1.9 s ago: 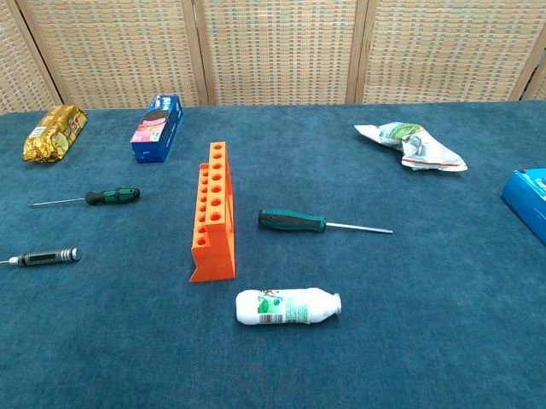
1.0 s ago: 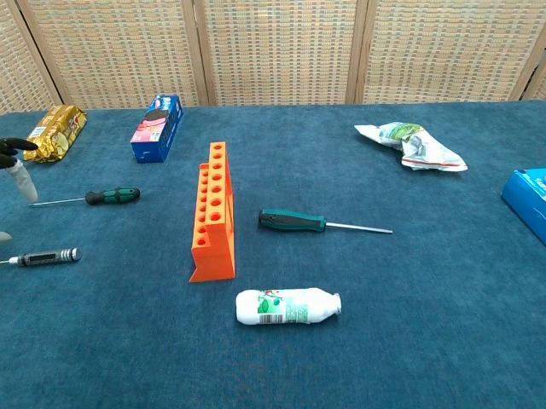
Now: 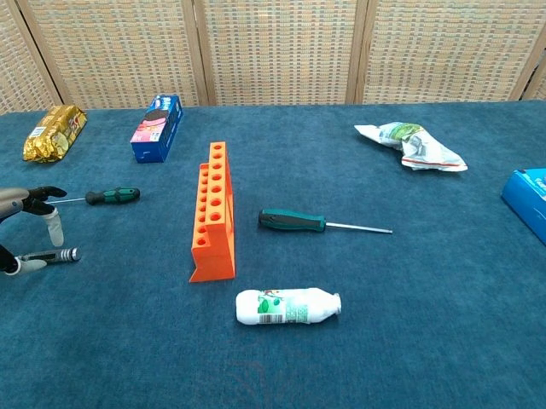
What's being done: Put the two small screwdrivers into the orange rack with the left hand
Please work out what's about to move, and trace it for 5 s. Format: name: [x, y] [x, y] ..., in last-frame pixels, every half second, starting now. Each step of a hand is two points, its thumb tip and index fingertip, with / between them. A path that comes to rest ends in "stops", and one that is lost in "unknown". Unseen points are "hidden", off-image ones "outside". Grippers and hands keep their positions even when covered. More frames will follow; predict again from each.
black and silver screwdriver: [44, 257] [45, 257] [45, 232] [36, 167] [80, 28] [163, 51] [196, 78] [224, 92] [224, 101] [218, 128] [213, 150]
left robot hand: [44, 264]/[59, 244] [48, 265]/[60, 248] [46, 238]/[56, 222] [36, 173]/[44, 156] [73, 7]/[77, 0] [160, 38]/[162, 18] [195, 74]/[196, 56] [224, 89]/[222, 71] [224, 97]/[223, 80] [219, 124]/[217, 105] [212, 147]/[210, 126]

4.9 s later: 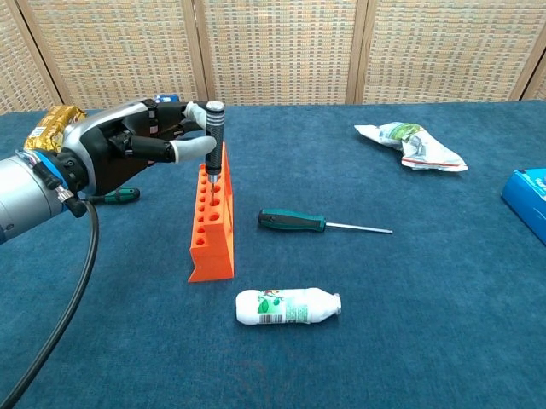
black and silver screwdriver: [214, 147] [208, 161] [205, 176] [207, 183] [207, 184] [207, 184] [209, 182] stops
left robot hand: [213, 144]/[212, 124] [205, 157]/[200, 132] [197, 172]/[204, 134] [164, 140]/[179, 68] [155, 152]/[189, 93] [175, 169]/[205, 131] [190, 164]/[215, 132] [197, 151]/[219, 120] [157, 133]/[178, 99] [89, 144]/[108, 110] [98, 183]/[110, 157]

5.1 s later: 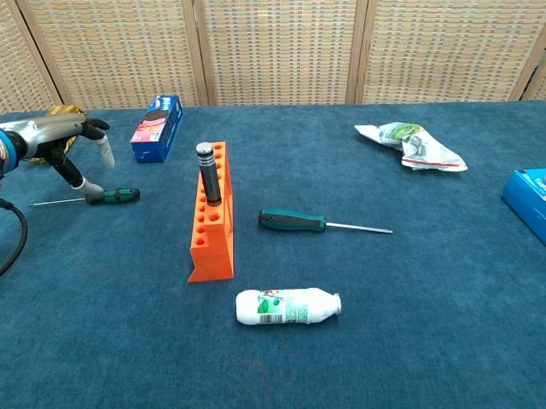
small green and black screwdriver: [104, 197] [104, 197] [104, 197] [105, 196] [105, 197] [105, 189] [108, 162] [103, 123] [145, 56] [189, 40] [196, 47]
left robot hand: [102, 190]/[112, 165] [111, 198]/[118, 178] [121, 201]/[127, 184] [121, 201]/[126, 187] [120, 203]/[124, 188] [119, 193]/[124, 178] [119, 162]/[123, 143] [109, 121]/[109, 96] [146, 44]/[144, 30] [190, 24]/[188, 11] [199, 33]/[197, 19]

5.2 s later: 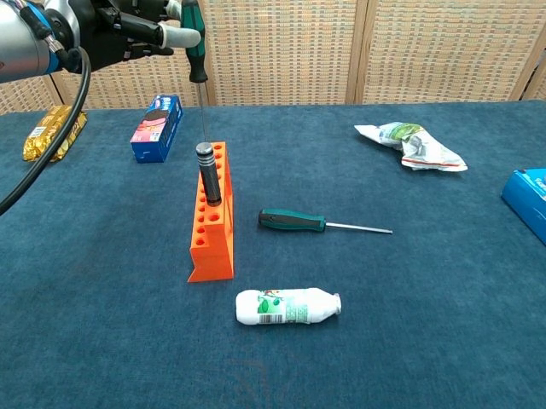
small green and black screwdriver: [195, 50] [197, 52] [200, 49] [203, 50] [206, 56] [199, 47] [199, 56] [209, 92] [216, 121] [215, 128] [214, 133]
left robot hand: [199, 38]/[198, 24] [202, 49]/[205, 38] [205, 50]/[212, 42] [208, 51]/[215, 43] [212, 57]/[218, 49] [204, 47]/[212, 39] [203, 57]/[211, 49] [214, 94]/[221, 85] [220, 124]/[227, 116] [219, 129]/[227, 123] [217, 131]/[227, 121]

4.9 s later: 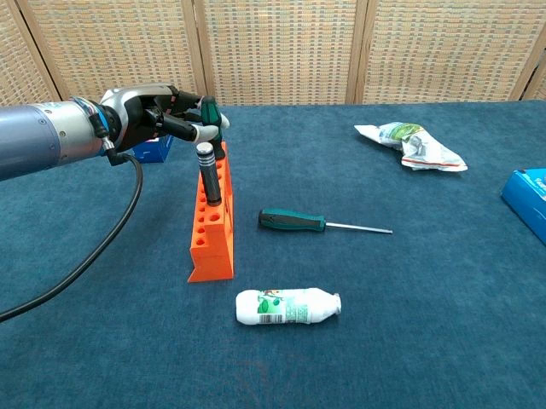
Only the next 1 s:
left robot hand: [217, 131]/[227, 125] [218, 130]/[225, 102] outside

